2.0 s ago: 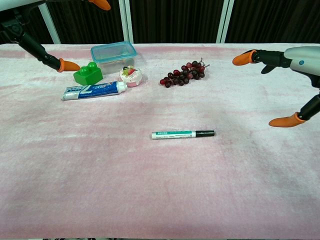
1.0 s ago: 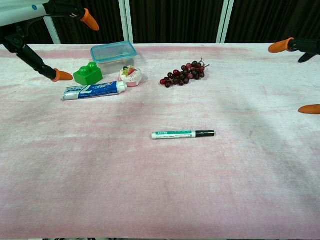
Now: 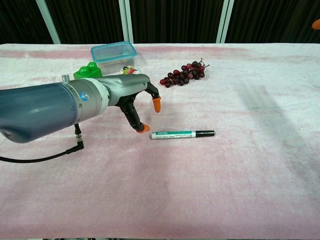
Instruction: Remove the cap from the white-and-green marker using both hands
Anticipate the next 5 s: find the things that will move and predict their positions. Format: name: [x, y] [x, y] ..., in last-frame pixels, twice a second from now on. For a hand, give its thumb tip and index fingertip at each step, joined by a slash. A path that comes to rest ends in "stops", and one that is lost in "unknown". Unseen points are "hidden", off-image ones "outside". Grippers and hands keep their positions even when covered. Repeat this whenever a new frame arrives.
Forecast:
white-and-green marker: [178, 134] [178, 134] [178, 134] [178, 134] [178, 134] [177, 134] [177, 134] [176, 127] [171, 101] [175, 91] [175, 93]
black marker cap: [205, 134] [205, 134] [205, 134] [205, 134] [205, 134] [204, 135] [204, 137] [203, 132] [198, 100] [202, 89] [202, 92]
left robot hand: [149, 128]/[158, 112] [166, 130]/[170, 122] [170, 134]/[174, 125] [171, 139]/[174, 130] [170, 137]/[173, 129] [171, 137]/[173, 129] [171, 138]/[173, 130] [170, 130]/[172, 123] [166, 104]/[166, 97] [170, 95]/[170, 88] [170, 98]/[170, 90]
right robot hand: [319, 88]/[313, 27] [319, 85]/[317, 24] [319, 88]/[318, 27] [319, 89]/[319, 29] outside outside outside [317, 86]/[313, 28] [301, 68]/[286, 14] [245, 74]/[234, 41] [224, 86]/[219, 62]

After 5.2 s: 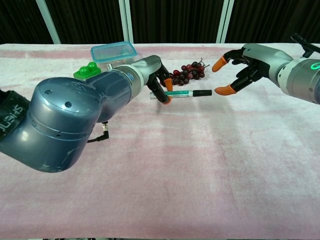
white-and-green marker: [175, 94] [175, 94] [176, 95] [177, 96] [177, 97] [178, 98] [179, 99] [178, 99] [175, 98] [170, 100] [165, 108]
black marker cap: [202, 93] [202, 92] [203, 94] [204, 95] [204, 97] [205, 98] [206, 99] [207, 98] [212, 97] [217, 99] [215, 114]
left robot hand: [170, 98]/[170, 91] [170, 98]/[170, 91] [172, 99]/[171, 91] [172, 100]/[172, 92] [173, 101]/[172, 94] [173, 103]/[173, 95] [174, 103]/[174, 96] [173, 103]/[173, 96] [170, 101]/[170, 94] [165, 104]/[165, 96] [157, 111]/[159, 90]
right robot hand: [215, 91]/[213, 71] [216, 94]/[215, 81] [215, 96]/[215, 87] [210, 99]/[211, 91] [207, 100]/[207, 92] [205, 100]/[206, 93] [204, 101]/[206, 95] [205, 100]/[207, 95] [209, 98]/[212, 94] [216, 100]/[218, 94] [221, 107]/[223, 89]

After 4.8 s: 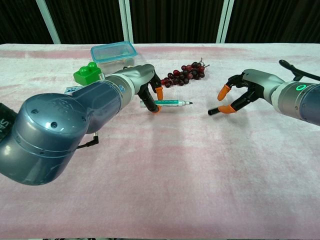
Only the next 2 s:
white-and-green marker: [165, 104] [165, 116] stops
black marker cap: [216, 110] [213, 119] stops
left robot hand: [160, 107]/[161, 100] [152, 116]/[157, 76] [136, 88]/[146, 44] [78, 69]/[99, 19] outside
right robot hand: [218, 108]/[219, 100] [226, 104]/[229, 73] outside outside outside

